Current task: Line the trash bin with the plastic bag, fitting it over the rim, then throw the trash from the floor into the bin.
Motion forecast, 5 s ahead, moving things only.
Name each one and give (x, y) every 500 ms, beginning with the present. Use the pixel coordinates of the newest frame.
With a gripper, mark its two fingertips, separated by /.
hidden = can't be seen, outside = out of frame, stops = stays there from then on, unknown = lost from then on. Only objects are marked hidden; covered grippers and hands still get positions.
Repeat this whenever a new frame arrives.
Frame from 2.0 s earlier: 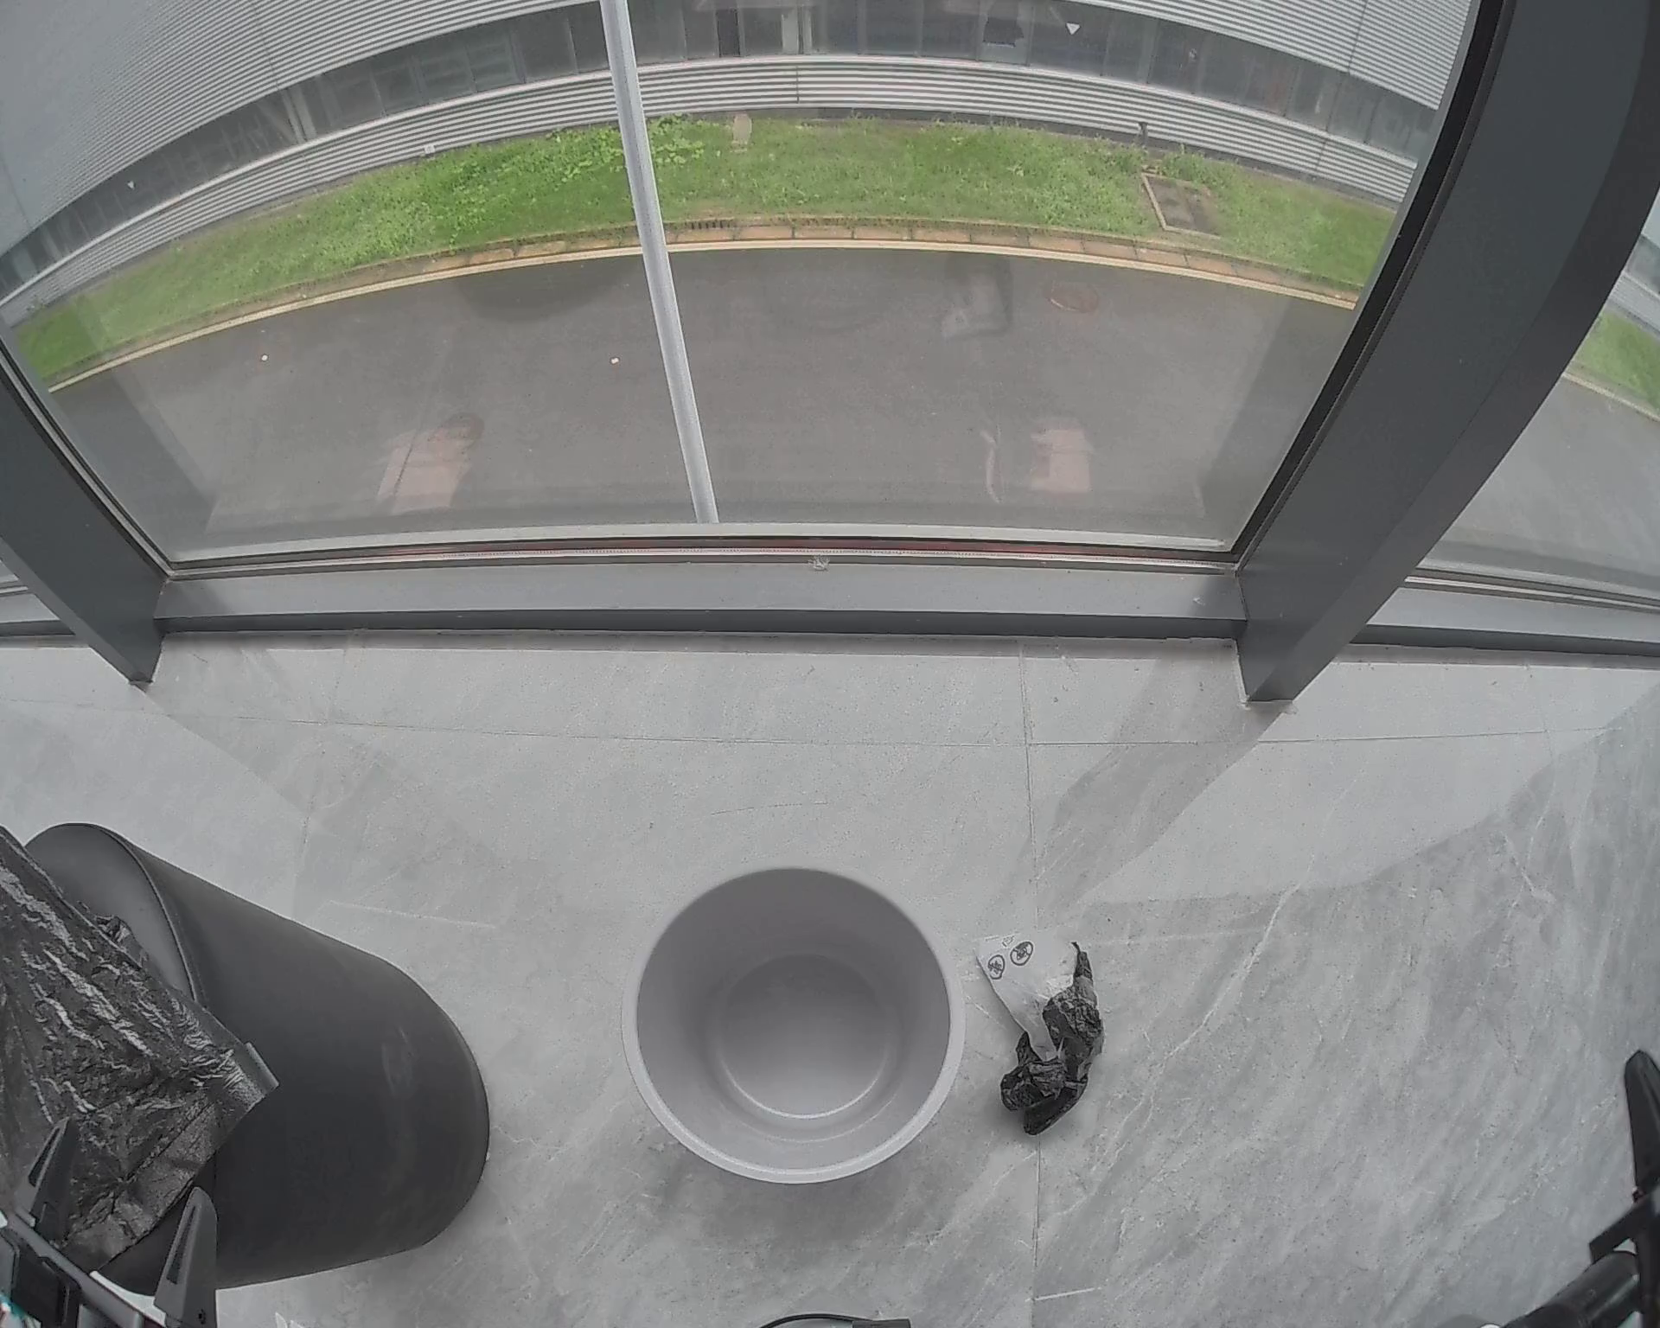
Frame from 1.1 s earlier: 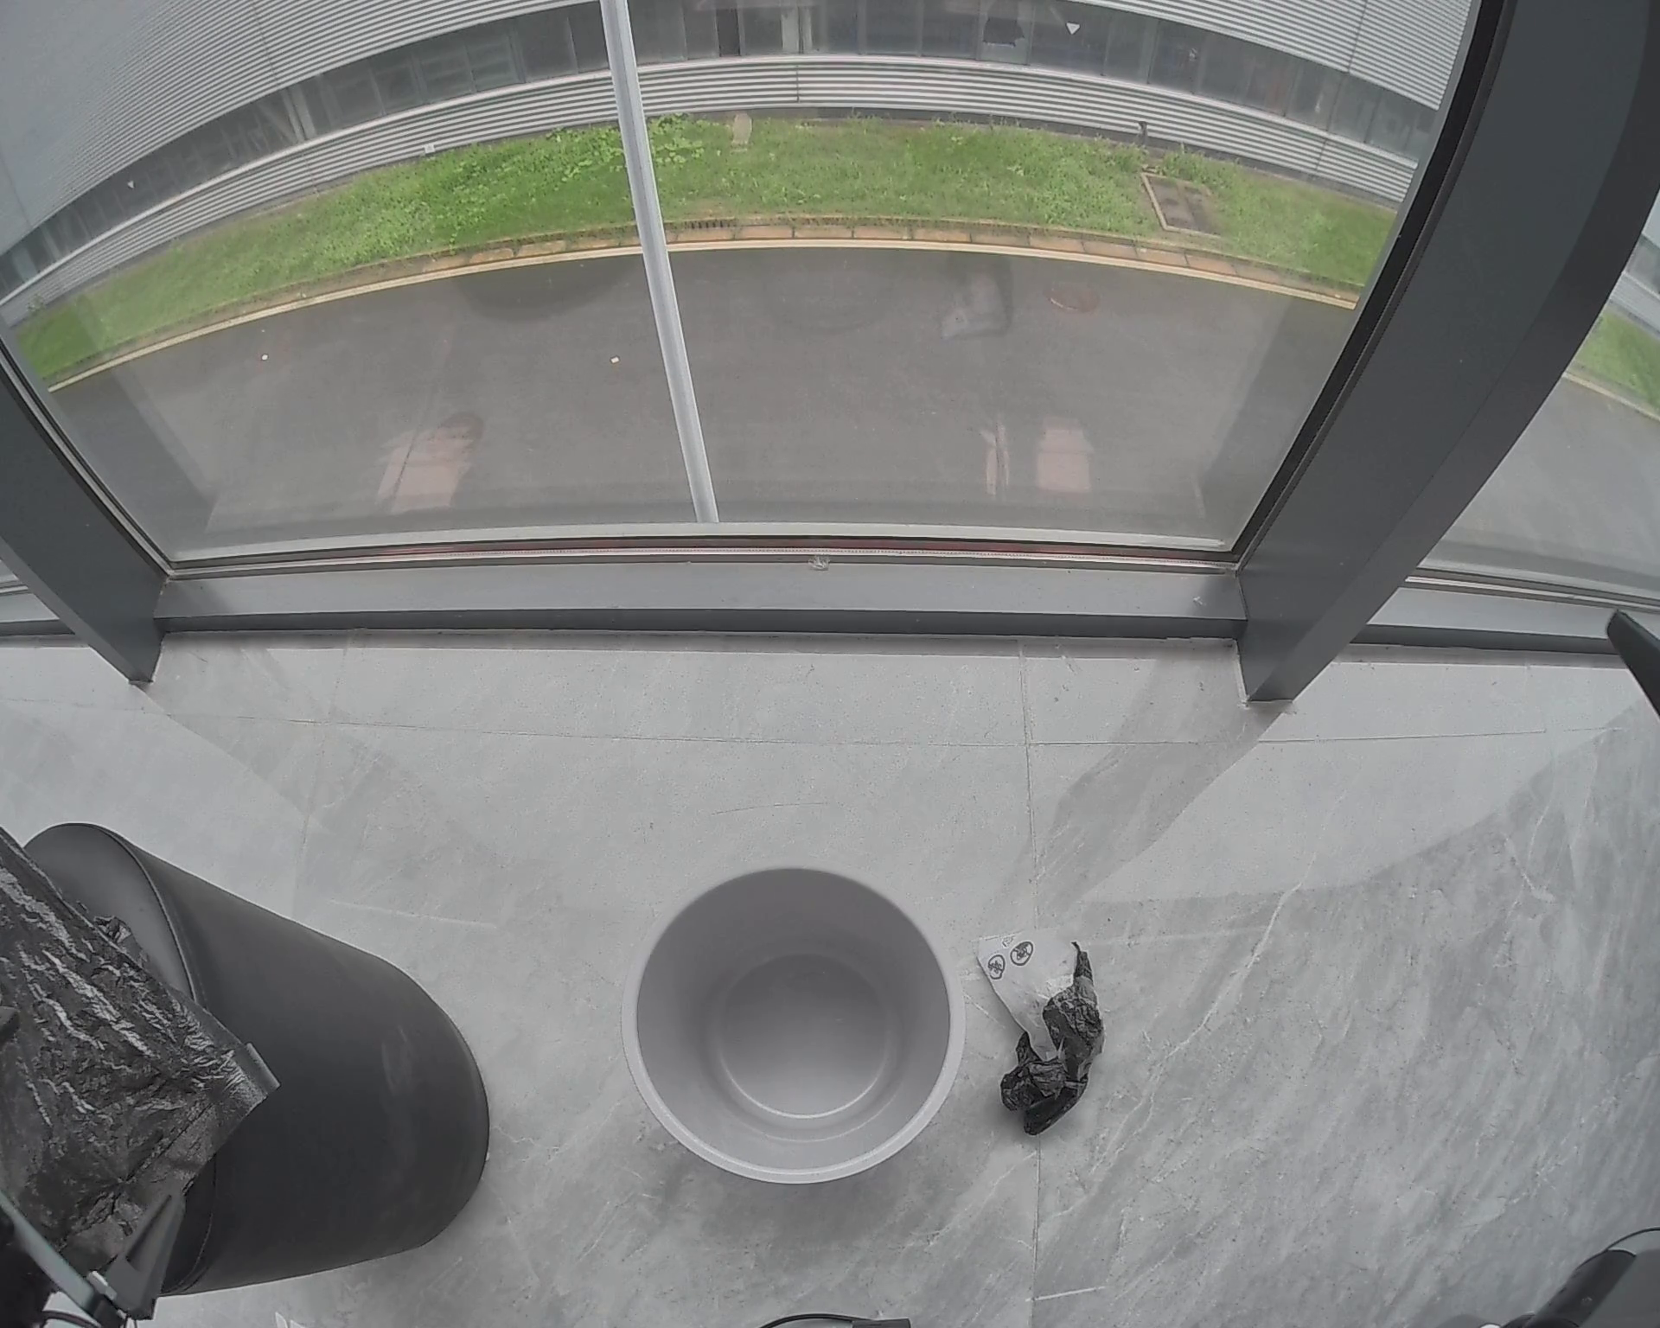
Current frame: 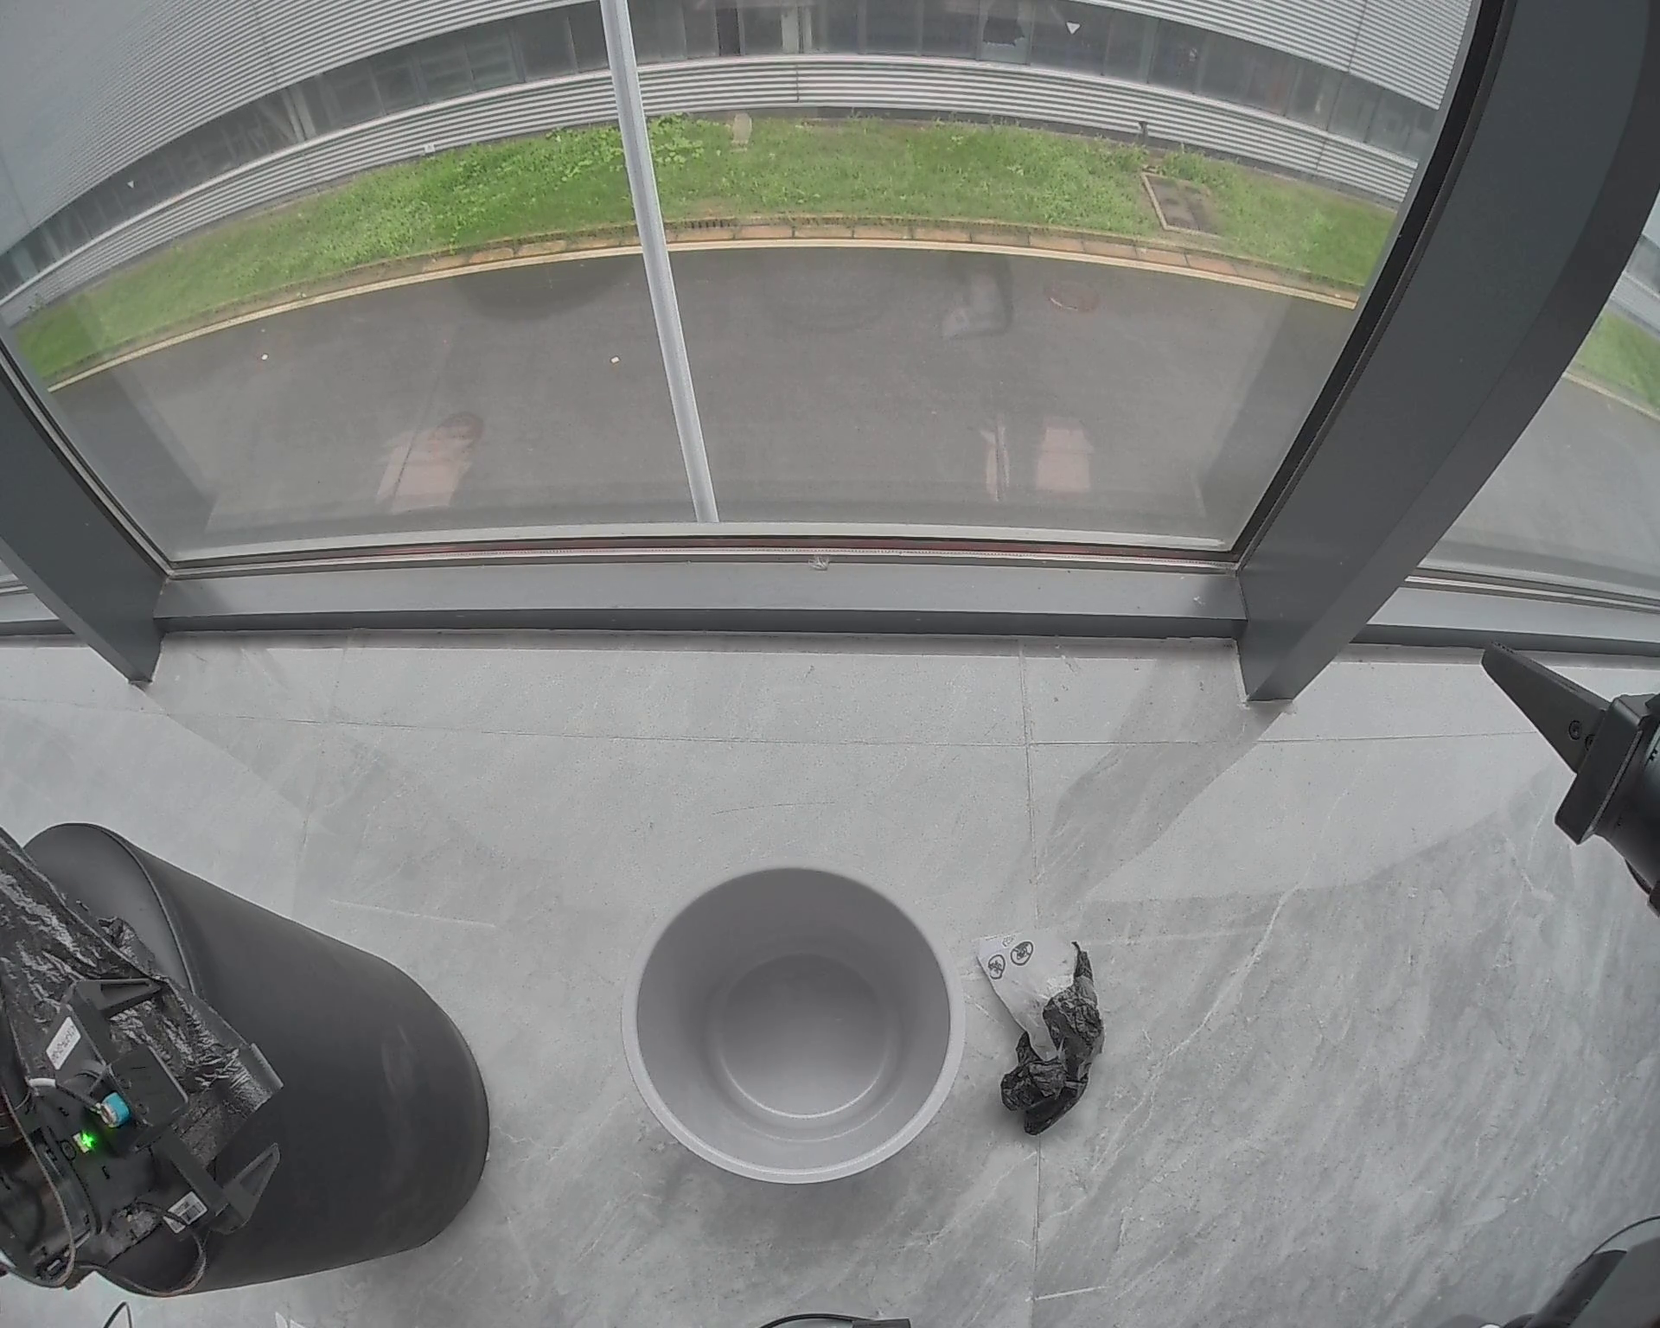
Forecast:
black plastic bag: (91, 1050) (96, 1048) (91, 1040) (98, 1023) (106, 1006) (220, 918) (406, 785) (462, 685) (489, 699) (472, 673) (470, 668)
robot's left gripper: (163, 997)/(273, 1147) (178, 980)/(284, 1125) (219, 1034)/(231, 1051) (227, 1024)/(232, 1030) (175, 854)/(179, 852) (207, 841)/(203, 833) (232, 664)/(227, 651) (275, 504)/(269, 489) (324, 479)/(319, 464) (308, 465)/(303, 449) (303, 471)/(298, 455)
robot's right gripper: (1495, 652)/(1498, 653) (1492, 656)/(1495, 656) (1497, 651)/(1500, 651) (1500, 652)/(1502, 652) (1498, 655)/(1501, 655) (1488, 661)/(1491, 662) (1192, 732)/(1198, 731) (992, 887)/(999, 883) (761, 1010)/(940, 893) (678, 967)/(849, 861) (676, 950)/(835, 847)

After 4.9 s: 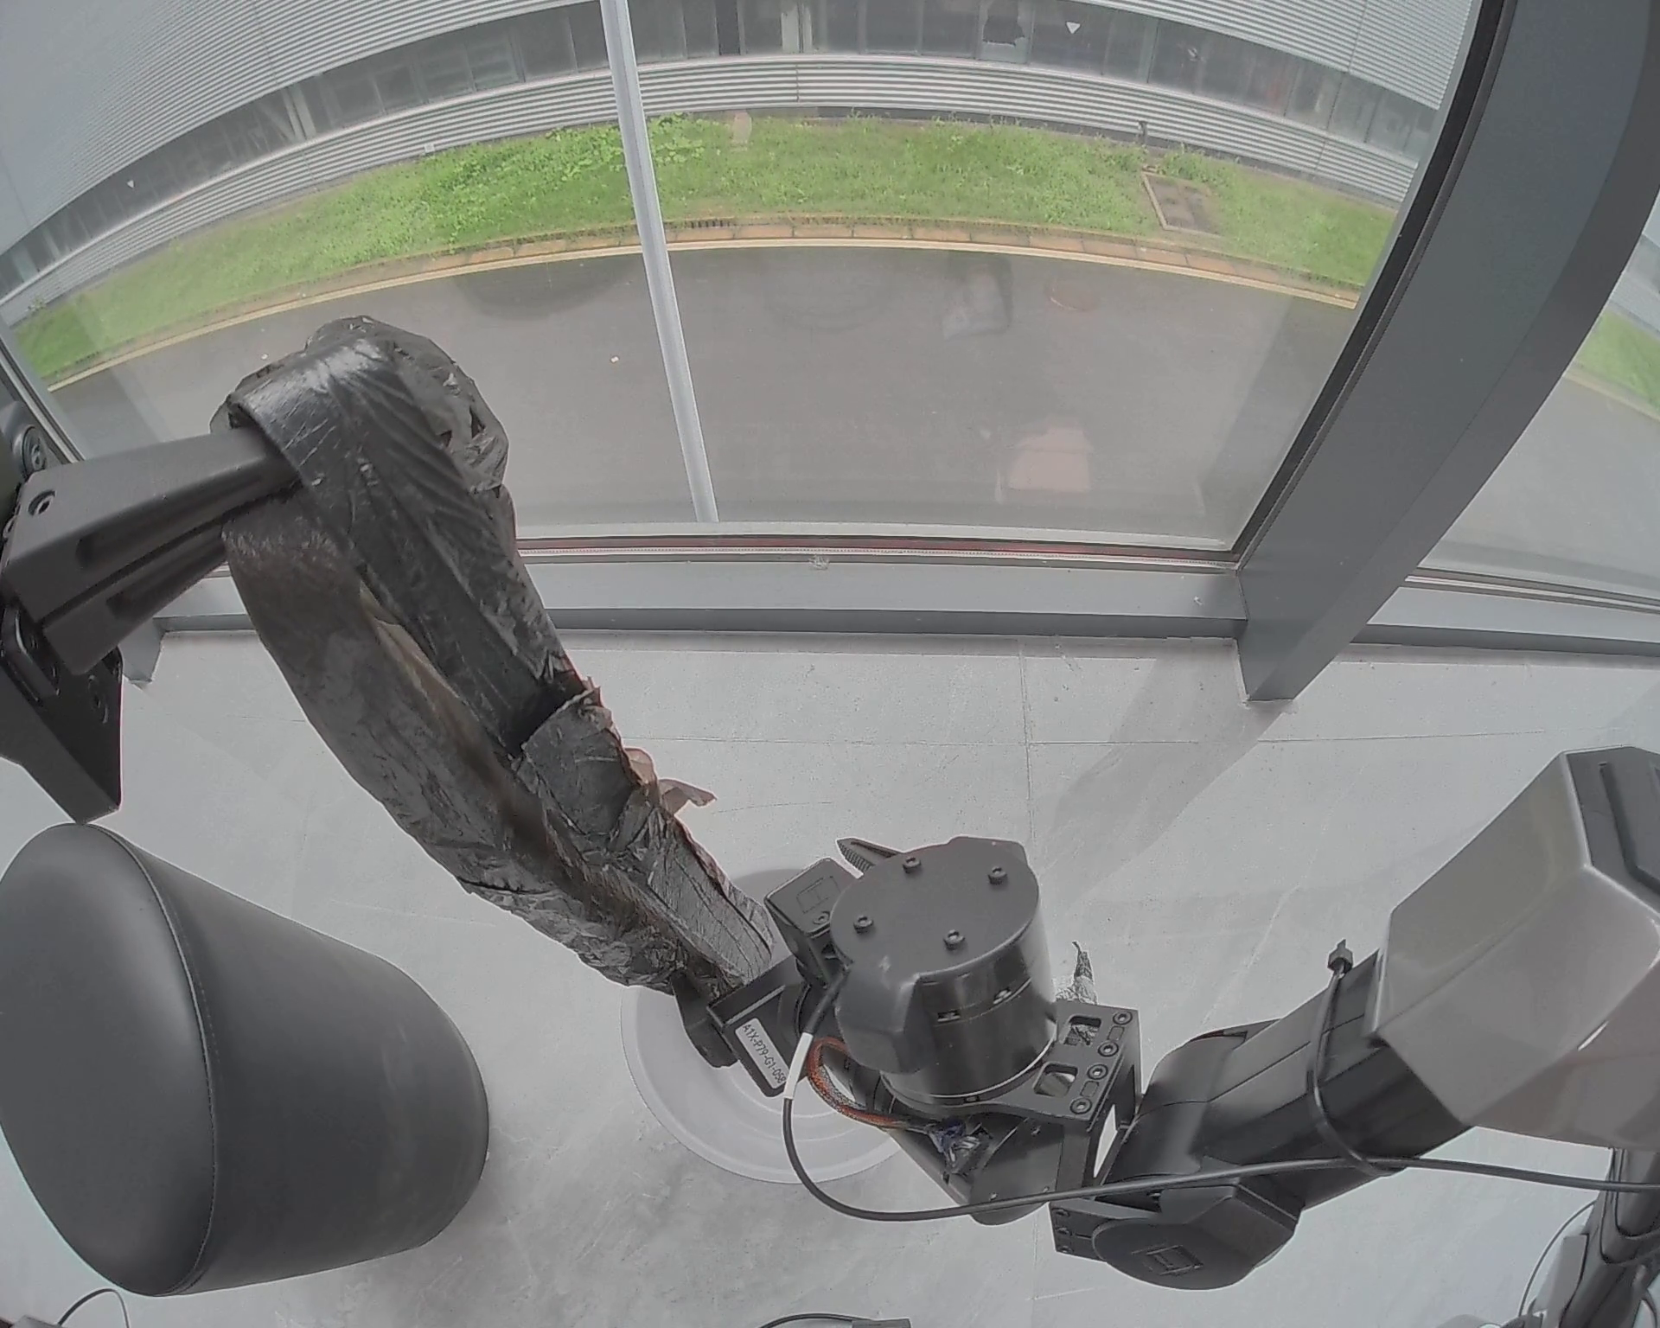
black plastic bag: (469, 669) (475, 664) (556, 771) (637, 878) (726, 967) (773, 1071) (788, 1110) (765, 1070) (742, 1030) (755, 1031) (769, 1038)
robot's left gripper: (304, 470)/(299, 455) (301, 474)/(296, 458) (300, 490)/(295, 475) (402, 666)/(398, 654) (524, 916)/(523, 909) (563, 1057)/(563, 1051) (604, 1101)/(605, 1096) (610, 1032)/(612, 1026) (581, 936)/(581, 931) (595, 934)/(595, 929) (602, 977)/(602, 972)
robot's right gripper: (679, 953)/(840, 852) (683, 953)/(836, 850) (760, 881)/(767, 877) (839, 1012)/(845, 1009) (865, 1037)/(871, 1035) (884, 1109)/(889, 1107) (877, 1154)/(882, 1153) (825, 1105)/(830, 1103) (822, 1022)/(827, 1021) (846, 971)/(850, 970) (878, 1029)/(882, 1028)

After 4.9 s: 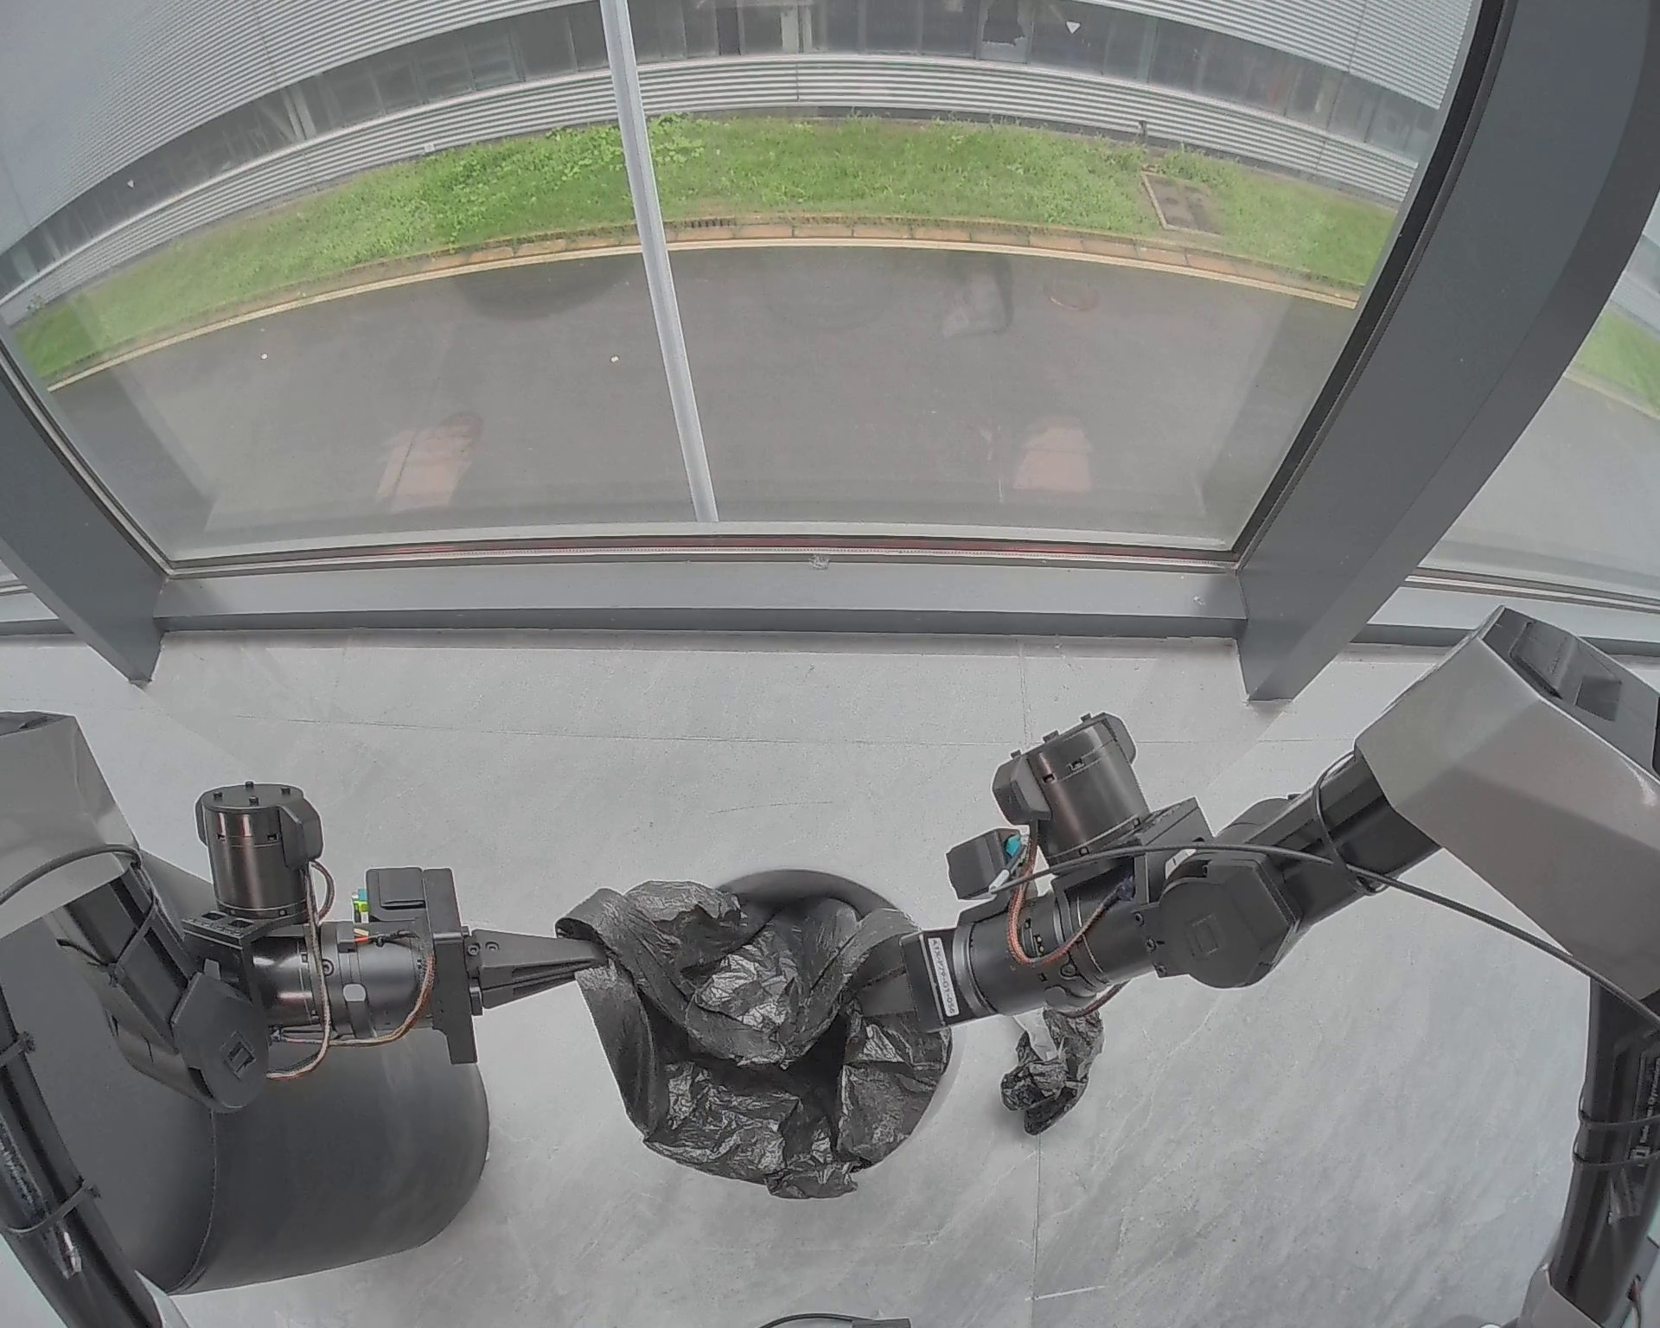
black plastic bag: (765, 1032) (783, 1063) (801, 1066) (798, 1061) (794, 1056) (791, 1056) (791, 1056) (791, 1056) (788, 1045) (781, 1030) (776, 1014)
robot's left gripper: (601, 963)/(601, 959) (617, 1036)/(618, 1031) (634, 1049)/(634, 1045) (625, 1013)/(625, 1009) (627, 1010)/(627, 1006) (627, 1010)/(628, 1006) (627, 1012)/(628, 1008) (627, 1010)/(628, 1006) (630, 1000)/(631, 996) (607, 969)/(607, 965) (581, 941)/(581, 937)
robot's right gripper: (867, 1005)/(871, 1004) (915, 1092)/(919, 1091) (947, 1091)/(952, 1089) (966, 1039)/(970, 1038) (919, 1041)/(1015, 1012) (946, 950)/(1065, 890) (793, 1033)/(909, 931) (762, 1058)/(872, 959) (786, 979)/(898, 897) (807, 925)/(924, 845) (836, 896)/(953, 821)

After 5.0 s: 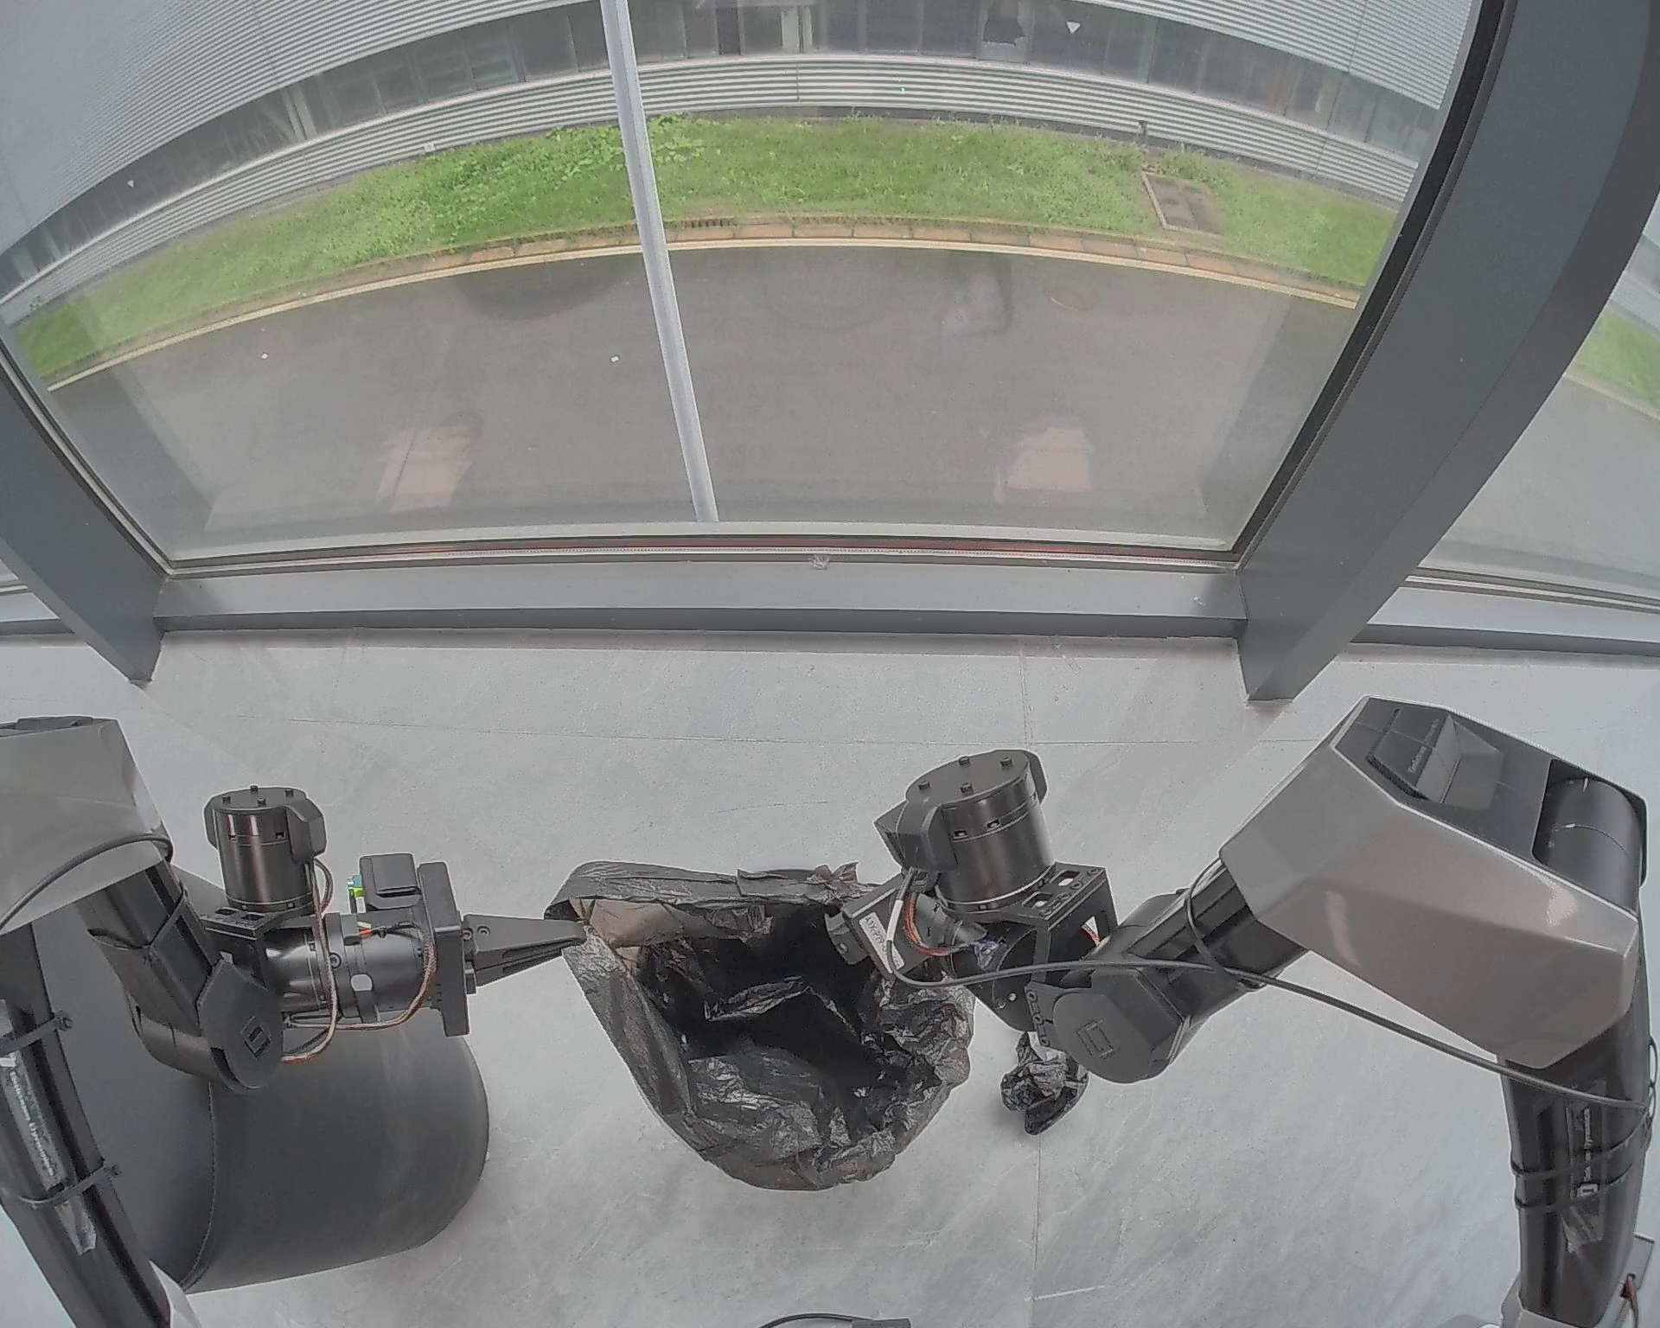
robot's left gripper: (581, 941)/(581, 937) (577, 942)/(577, 939) (573, 942)/(573, 938) (547, 981)/(559, 895) (488, 928)/(572, 915) (570, 972)/(692, 1014) (579, 983)/(700, 1032) (575, 996)/(695, 1045) (535, 956)/(660, 1008) (514, 961)/(638, 1012) (479, 943)/(603, 987)
robot's right gripper: (836, 896)/(953, 821) (847, 876)/(964, 805) (841, 860)/(960, 791) (841, 861)/(961, 792) (839, 859)/(959, 791) (832, 841)/(955, 775) stops

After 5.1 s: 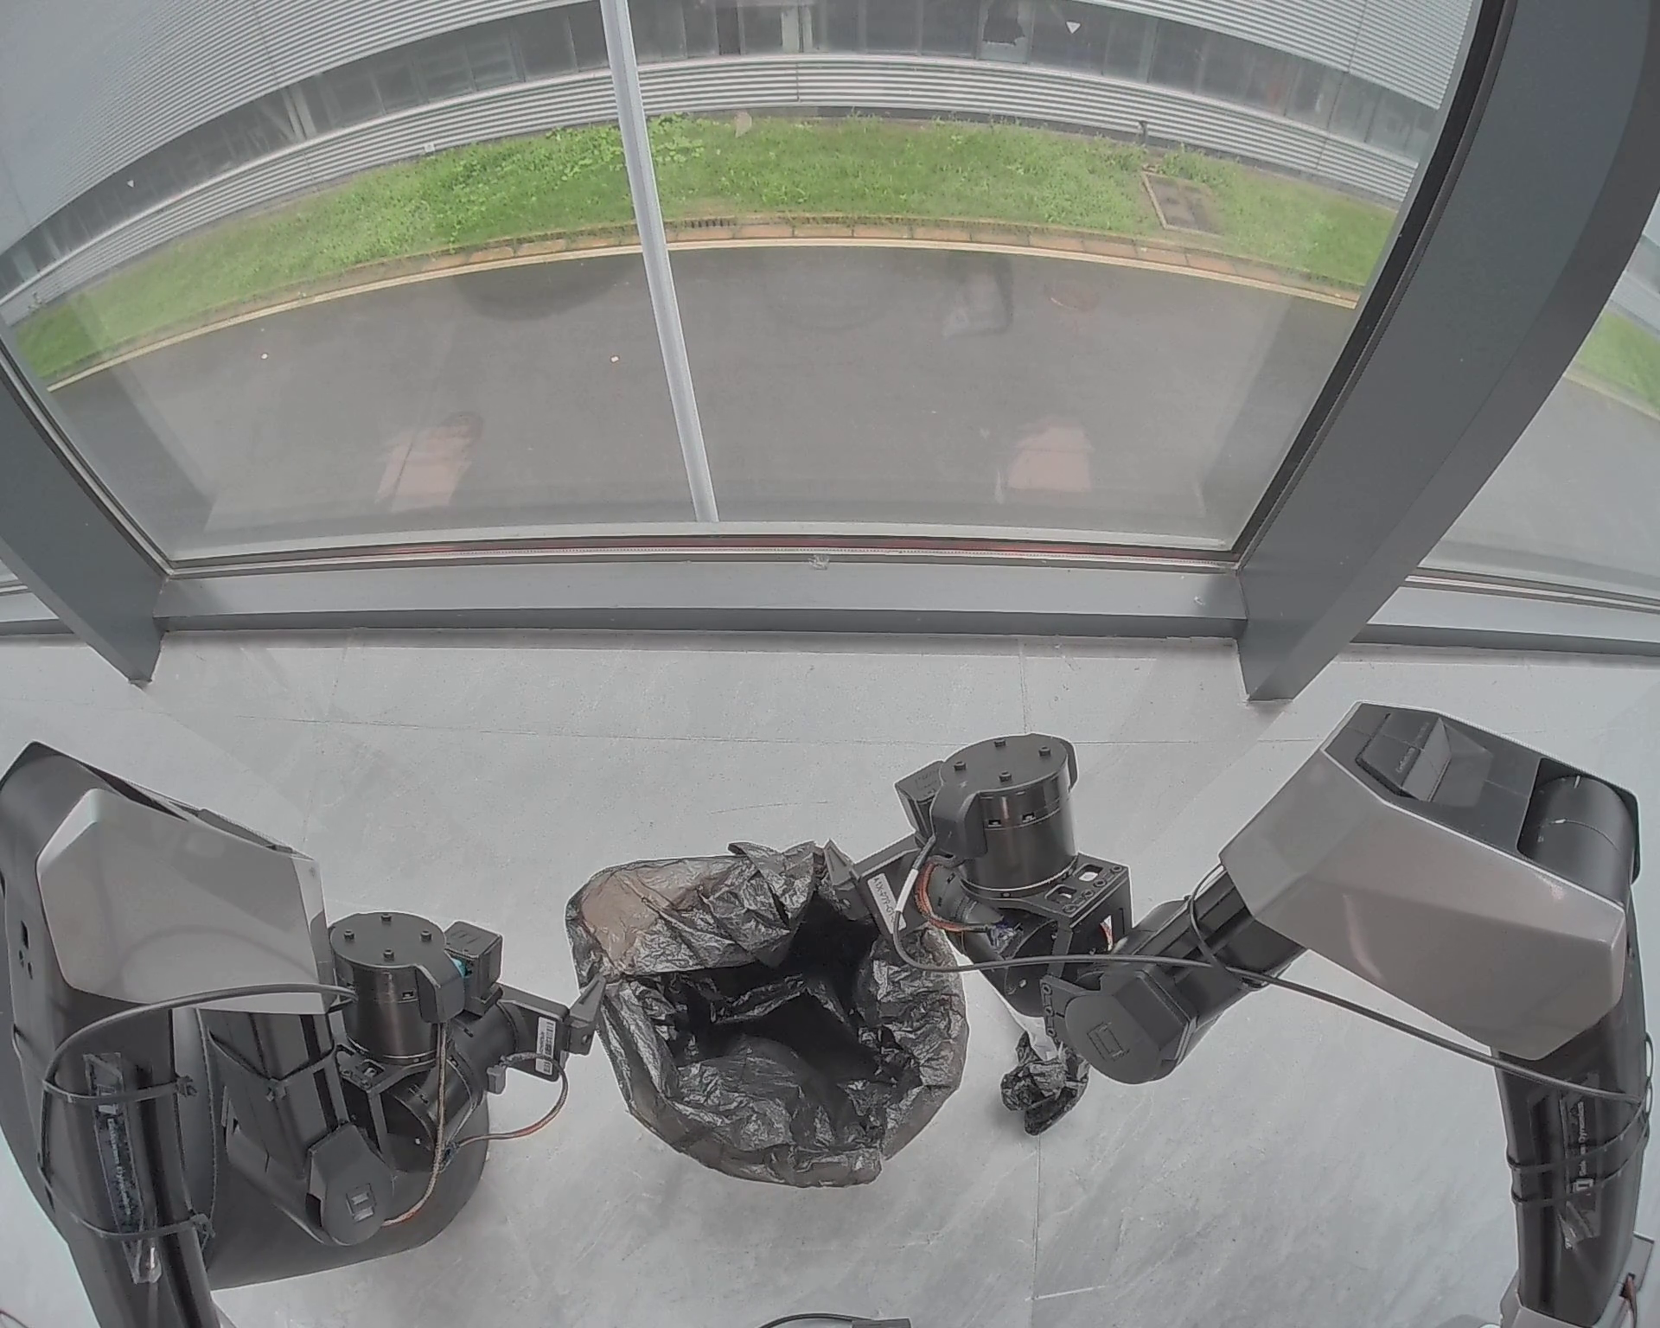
black plastic bag: (773, 1009) (775, 1009) (776, 1009) (776, 1009) (776, 1009) (778, 1009) (780, 1009) (798, 1016) stops
robot's left gripper: (476, 945)/(599, 988) (455, 976)/(576, 1018) (476, 1014)/(594, 1056) (484, 979)/(603, 1007) (428, 878)/(548, 894) (497, 870)/(603, 871) (529, 900)/(634, 904) (548, 928)/(651, 934) (557, 946)/(658, 953) (520, 911)/(627, 916) (456, 859)/(569, 853)
robot's right gripper: (837, 845)/(961, 781) (837, 845)/(961, 780) (840, 847)/(963, 783) (848, 842)/(973, 778) (853, 816)/(982, 752) (852, 818)/(981, 754) (852, 818)/(982, 756) (854, 817)/(983, 756) (854, 824)/(982, 762) (857, 827)/(986, 766) (923, 837)/(1045, 781)

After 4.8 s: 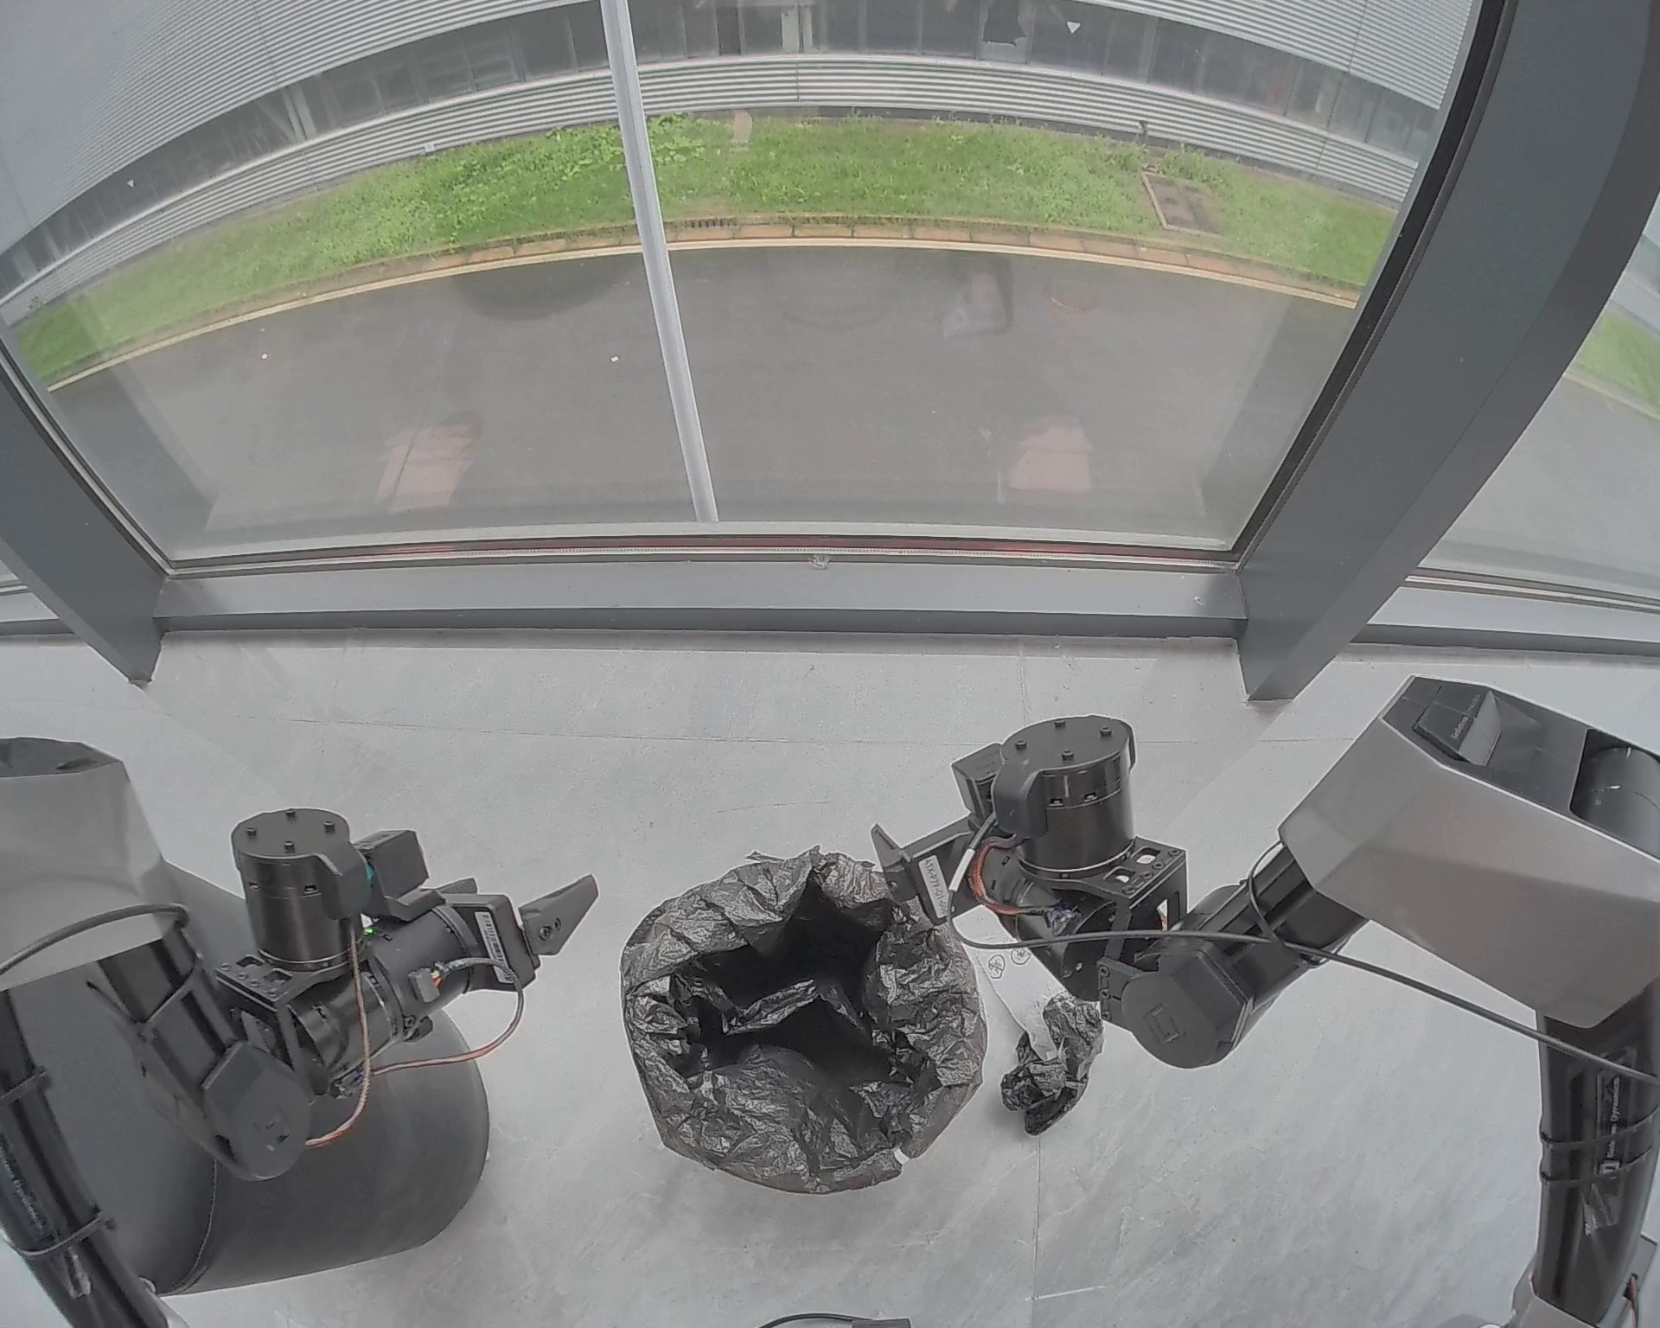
crumpled black and clear plastic trash: (1045, 1032) (1045, 1032) (1045, 1032) (1045, 1032) (1045, 1032) (1045, 1032) (1053, 967) (1061, 901) (1069, 835) (870, 793) (752, 869)
robot's left gripper: (481, 892)/(593, 890) (425, 826)/(540, 814) (407, 808)/(521, 793) (411, 818)/(522, 800) (419, 836)/(530, 817) stops
robot's right gripper: (885, 829)/(1011, 769) (953, 883)/(1072, 830) (936, 806)/(1055, 775) (959, 887)/(1065, 858) (993, 952)/(1094, 930) (996, 991)/(1095, 971) (1079, 1121)/(1105, 1113) (1108, 1064)/(1114, 1063) (1099, 904)/(1106, 902) (932, 820)/(942, 816) (864, 966)/(875, 961)

